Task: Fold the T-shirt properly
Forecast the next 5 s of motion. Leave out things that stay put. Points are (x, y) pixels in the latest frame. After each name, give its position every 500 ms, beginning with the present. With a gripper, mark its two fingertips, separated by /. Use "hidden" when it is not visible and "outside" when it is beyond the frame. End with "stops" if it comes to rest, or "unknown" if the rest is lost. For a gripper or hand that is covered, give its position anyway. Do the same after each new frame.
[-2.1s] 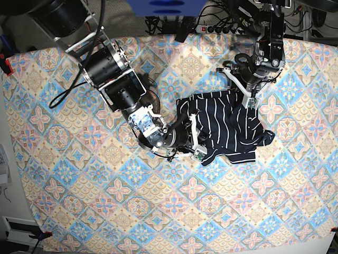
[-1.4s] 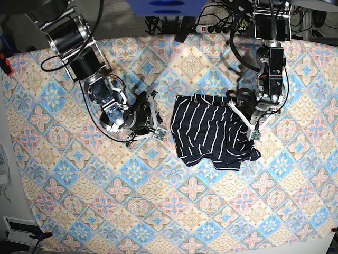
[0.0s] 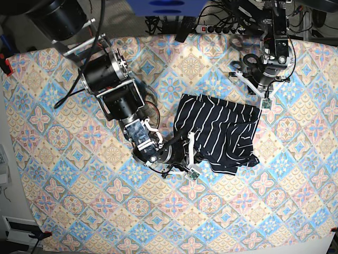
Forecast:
navy white-striped T-shirt: (218, 132) (218, 131) (209, 132) (182, 133) stops
robot's left gripper: (251, 89)/(250, 88) (245, 102)/(245, 102) (237, 125)/(237, 125) (211, 140)/(210, 140) (227, 134)/(226, 133) (228, 115)/(228, 115) (227, 114)/(227, 114) (223, 106)/(222, 106) (227, 118)/(226, 118) (212, 145)/(212, 144) (171, 158)/(171, 158)
robot's right gripper: (195, 153)/(194, 154) (193, 133)/(193, 134) (177, 125)/(176, 126) (156, 117)/(156, 118) (141, 137)/(141, 138) (174, 144)/(173, 145) (178, 134)/(178, 135) (181, 162)/(180, 162) (198, 173)/(197, 174) (156, 172)/(155, 173) (148, 156)/(147, 157)

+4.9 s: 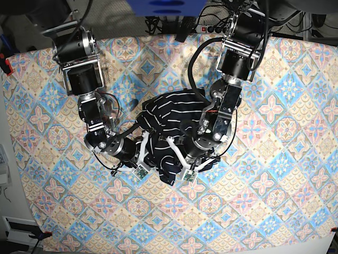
navy white-striped T-shirt: (180, 133) (183, 135) (199, 139) (199, 139) (196, 140) (177, 146) (154, 151) stops
robot's left gripper: (177, 159)/(177, 159) (205, 157)/(205, 157) (234, 171)/(233, 171) (254, 153)/(253, 153) (258, 132)/(258, 132) (257, 128)/(257, 128) (257, 128)/(257, 128) (257, 128)/(257, 128) (257, 126)/(257, 126) (257, 126)/(257, 126) (260, 124)/(259, 124)
robot's right gripper: (149, 158)/(148, 159) (149, 152)/(149, 152) (152, 153)/(151, 154) (189, 135)/(189, 136) (208, 128)/(207, 129) (167, 139)/(167, 140) (139, 147)/(138, 147) (178, 135)/(177, 136) (185, 134)/(184, 135) (190, 143)/(189, 143) (166, 163)/(165, 163)

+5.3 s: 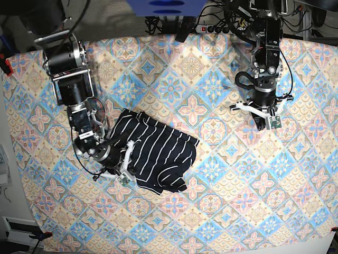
navy white-striped T-shirt: (152, 152) (152, 149) (151, 147) (148, 145) (147, 144) (149, 145) (151, 145) (153, 145) (158, 138) (163, 136) (163, 136)
robot's right gripper: (135, 165)/(134, 166) (111, 159)/(110, 160) (117, 135)/(116, 135) (111, 103)/(111, 104) (124, 108)/(124, 109) (159, 108)/(159, 109) (156, 120)/(156, 121) (137, 125)/(137, 125) (160, 100)/(160, 101) (171, 104)/(171, 104) (197, 123)/(197, 123)

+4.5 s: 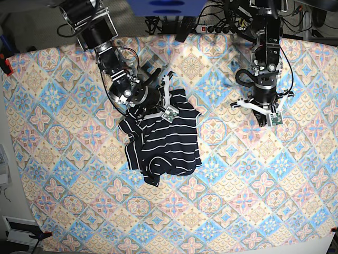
navy white-striped T-shirt: (163, 136) (163, 136) (146, 139) (130, 141) (114, 144) (112, 144) stops
robot's left gripper: (260, 122)/(259, 122) (259, 122)/(259, 122) (259, 121)/(259, 121) (259, 122)/(258, 122) (259, 121)/(258, 121) (258, 120)/(258, 120) (258, 115)/(258, 115) (253, 81)/(253, 82) (247, 49)/(246, 49) (246, 16)/(245, 16) (230, 2)/(230, 2)
robot's right gripper: (171, 104)/(171, 104) (197, 123)/(197, 123) (190, 129)/(190, 129) (163, 133)/(163, 133) (130, 140)/(130, 140) (124, 145)/(124, 145) (108, 115)/(108, 115) (103, 71)/(103, 71) (108, 32)/(108, 32) (110, 2)/(110, 2) outside

